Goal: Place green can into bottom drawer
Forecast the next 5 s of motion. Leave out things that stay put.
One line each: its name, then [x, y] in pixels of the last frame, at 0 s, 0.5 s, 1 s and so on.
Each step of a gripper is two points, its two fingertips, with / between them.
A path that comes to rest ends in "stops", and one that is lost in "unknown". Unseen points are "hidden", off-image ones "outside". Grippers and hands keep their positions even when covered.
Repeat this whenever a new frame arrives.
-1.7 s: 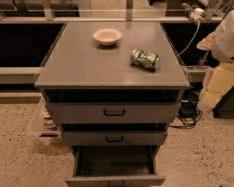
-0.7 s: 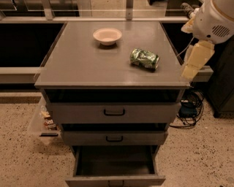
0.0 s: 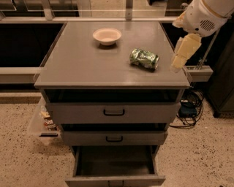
robot gripper: [174, 70]/[174, 24] [172, 69]/[173, 26] [166, 69]/[168, 30] [158, 71]/[162, 35] [151, 73]/[155, 40] [150, 73]/[155, 41] [149, 71]/[154, 40] [147, 69]/[153, 41] [146, 65]/[149, 48] [146, 62]/[149, 49] [146, 62]/[149, 50]

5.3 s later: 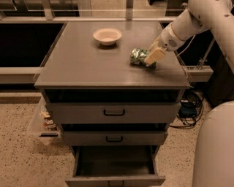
green can: [144, 58] [154, 51] [159, 55] [162, 64] [166, 73] [172, 90] [186, 117] [183, 130] [181, 133] [176, 144] [169, 152]
robot gripper: [147, 62]/[149, 50] [157, 57]/[160, 44] [162, 61]/[165, 49] [164, 71]/[169, 58] [167, 80]/[173, 68] [172, 98]/[180, 86] [184, 124]/[193, 115] [181, 137]/[190, 130] [179, 138]/[188, 133] [175, 147]/[181, 144] [169, 153]/[175, 152]

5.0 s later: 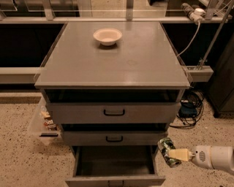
green can: [169, 152] [167, 154] [167, 155] [164, 152] [161, 152] [158, 154] [154, 160] [150, 163] [147, 164] [145, 163] [144, 163]
robot gripper: [169, 153]/[175, 152] [167, 155]/[172, 153] [167, 155]/[173, 154] [164, 152]/[169, 153] [161, 151]/[165, 153] [159, 153]/[162, 156] [154, 158]/[157, 162] [150, 160]/[153, 165] [147, 160]/[151, 165] [145, 159]/[149, 165] [143, 159]/[147, 165]

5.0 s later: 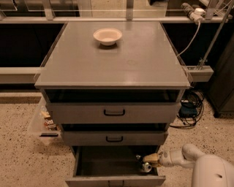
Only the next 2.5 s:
green can: [144, 163] [143, 163] [141, 163] [141, 163] [138, 163] [135, 162]
robot gripper: [143, 159]/[147, 165] [142, 159]/[146, 165] [141, 159]/[146, 165] [141, 159]/[146, 165] [140, 157]/[148, 166] [140, 154]/[150, 167]

